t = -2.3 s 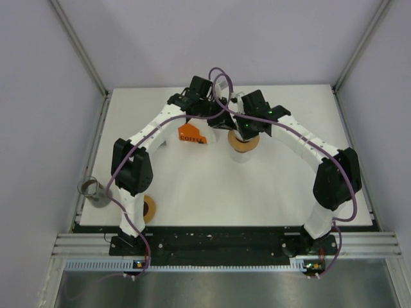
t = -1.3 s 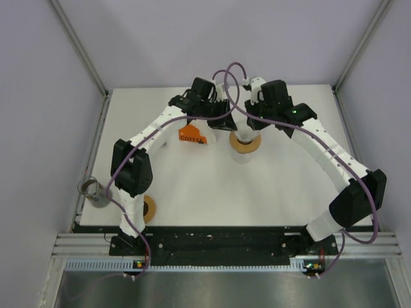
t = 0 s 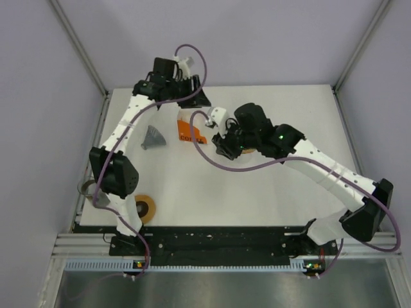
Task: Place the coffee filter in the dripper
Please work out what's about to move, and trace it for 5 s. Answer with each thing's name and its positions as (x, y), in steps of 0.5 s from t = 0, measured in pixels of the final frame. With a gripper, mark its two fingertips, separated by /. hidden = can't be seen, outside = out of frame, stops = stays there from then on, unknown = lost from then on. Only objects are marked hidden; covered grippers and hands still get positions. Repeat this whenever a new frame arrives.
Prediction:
glass brewer with wooden collar and white filter: (245, 140) (245, 139) (245, 138) (258, 136) (273, 134) (275, 134) (275, 134) (275, 134) (275, 134) (275, 134) hidden
gray glass carafe: (95, 192) hidden hidden hidden hidden hidden hidden (101, 188) (114, 175) (128, 161) (166, 157)
robot's left gripper: (201, 105)/(210, 104) (160, 100)/(168, 97) (159, 104)/(167, 100) (158, 103)/(166, 100) (154, 106)/(163, 104) (122, 118)/(136, 119) (77, 167)/(99, 164) (69, 185)/(85, 181) (81, 188)/(83, 188) (92, 169)/(92, 169) (158, 144)/(158, 144)
robot's right gripper: (217, 151)/(221, 144) (220, 161)/(220, 160) (229, 157)/(229, 157) (235, 154)/(235, 154) (256, 149)/(256, 149) (245, 144)/(245, 143) (228, 148)/(236, 137) (228, 158)/(237, 146) (228, 160)/(237, 148) (228, 161)/(238, 148) (234, 147)/(251, 137)

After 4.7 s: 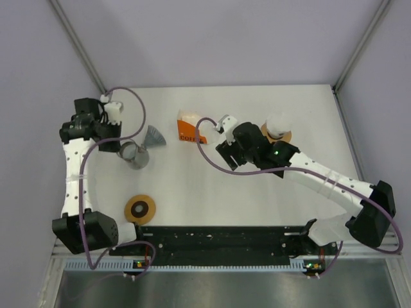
gray glass carafe: (134, 155) (188, 159) (204, 166) (213, 169) stops
wooden dripper ring: (140, 209) (140, 209) (140, 209) (140, 209) (140, 209) (140, 209) (140, 209) (140, 206) (147, 186) (158, 156) (157, 150)
robot's left gripper: (120, 149)/(120, 149) (182, 148)/(182, 148) (204, 157)/(204, 157) (205, 152)/(210, 158) (153, 128)/(170, 138) (129, 193)/(139, 203) (135, 200)/(140, 206) (134, 202)/(138, 207) (147, 184)/(147, 184) (154, 150)/(154, 150) (153, 148)/(153, 148)
robot's right gripper: (227, 158)/(240, 145) (244, 143)/(262, 135) (246, 144)/(265, 137) (245, 146)/(264, 139) (244, 155)/(261, 146) (246, 160)/(263, 150) (247, 159)/(264, 148) (246, 160)/(263, 149) (243, 161)/(260, 150) (193, 154)/(206, 144) (164, 149)/(172, 145)

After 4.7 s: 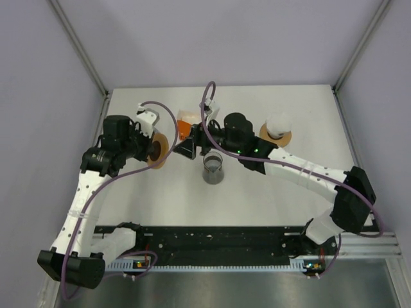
wooden dripper ring: (157, 151) (156, 150) (171, 142) (195, 132) (194, 132) (196, 132) (198, 132) (198, 130) (201, 138) (196, 137) (193, 141)
robot's left gripper: (152, 148)/(152, 148) (152, 148)/(152, 148) (147, 132)/(161, 138) (161, 122)/(178, 127) (175, 129)/(183, 129) (181, 128)/(182, 128) (183, 128)/(185, 127) (185, 128)/(186, 127) (187, 130)/(187, 130) (184, 129)/(185, 129) (180, 132)/(181, 132)
robot's right gripper: (173, 149)/(184, 141) (160, 150)/(164, 148) (181, 144)/(182, 143) (204, 141)/(205, 140) (199, 144)/(200, 144) (201, 144)/(201, 144) (203, 144)/(203, 143) (202, 142)/(203, 141) (197, 144)/(200, 137) (194, 164)/(208, 140) (194, 128)/(214, 112)

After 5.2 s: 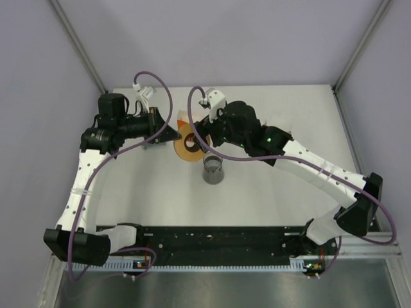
wooden dripper ring: (191, 142) (198, 142) (209, 140) (211, 148) (212, 155) (212, 160) stops
robot's left gripper: (180, 135)/(180, 135) (179, 135)/(180, 135) (166, 131)/(177, 132) (161, 131)/(173, 132) (162, 132)/(173, 132) (159, 127)/(172, 127) (187, 106)/(197, 111) (202, 119)/(206, 124) (207, 121)/(209, 123) (208, 123)/(210, 125) (208, 125)/(208, 125)
robot's right gripper: (193, 138)/(210, 124) (197, 136)/(201, 132) (216, 134)/(221, 130) (217, 152)/(222, 148) (216, 155)/(223, 149) (211, 148)/(223, 137) (240, 130)/(256, 120) (251, 131)/(268, 123) (252, 135)/(269, 126) stops

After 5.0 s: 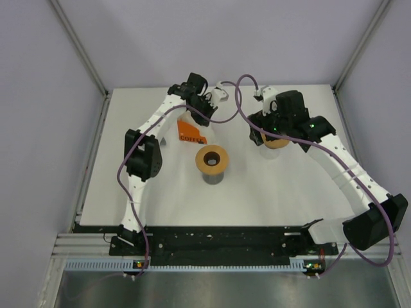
robot's left gripper: (208, 125)/(208, 125) (208, 119)/(208, 119) (203, 103)/(203, 103) (203, 102)/(203, 102) (207, 107)/(207, 107) (209, 108)/(209, 108) (207, 103)/(207, 103) (208, 97)/(208, 97) (202, 112)/(202, 112) (200, 119)/(201, 120) (198, 106)/(203, 115)
robot's right gripper: (251, 136)/(268, 127) (251, 137)/(267, 127) (247, 133)/(262, 124) (244, 131)/(259, 121) (244, 131)/(260, 122) (244, 132)/(259, 122) (244, 132)/(259, 122) (243, 132)/(259, 123) (243, 134)/(258, 124) stops

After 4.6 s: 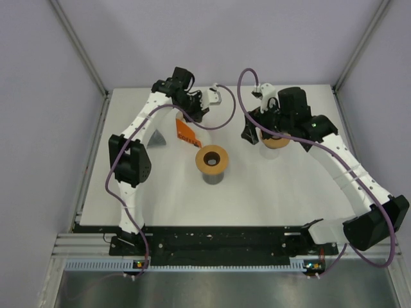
gray ribbed cone dripper: (153, 139) (153, 139) (153, 139) (153, 139) (153, 139) (148, 143) (149, 110) (203, 136) (208, 145) (212, 151) (213, 152)
robot's left gripper: (200, 118)/(201, 121) (194, 100)/(201, 109) (130, 110)/(146, 108) (143, 124)/(155, 123) (145, 134)/(153, 136) (139, 141)/(140, 141) (137, 102)/(138, 102) (202, 132)/(202, 132) (207, 142)/(208, 143) (209, 149)/(210, 150) (206, 143)/(211, 148)
robot's right gripper: (243, 135)/(258, 125) (242, 137)/(256, 127) (243, 139)/(258, 130) (245, 140)/(260, 131) (245, 142)/(261, 133) (245, 142)/(261, 133) (246, 141)/(262, 132) (246, 142)/(262, 133) (247, 143)/(262, 134) (247, 143)/(263, 135) (236, 144)/(247, 138)

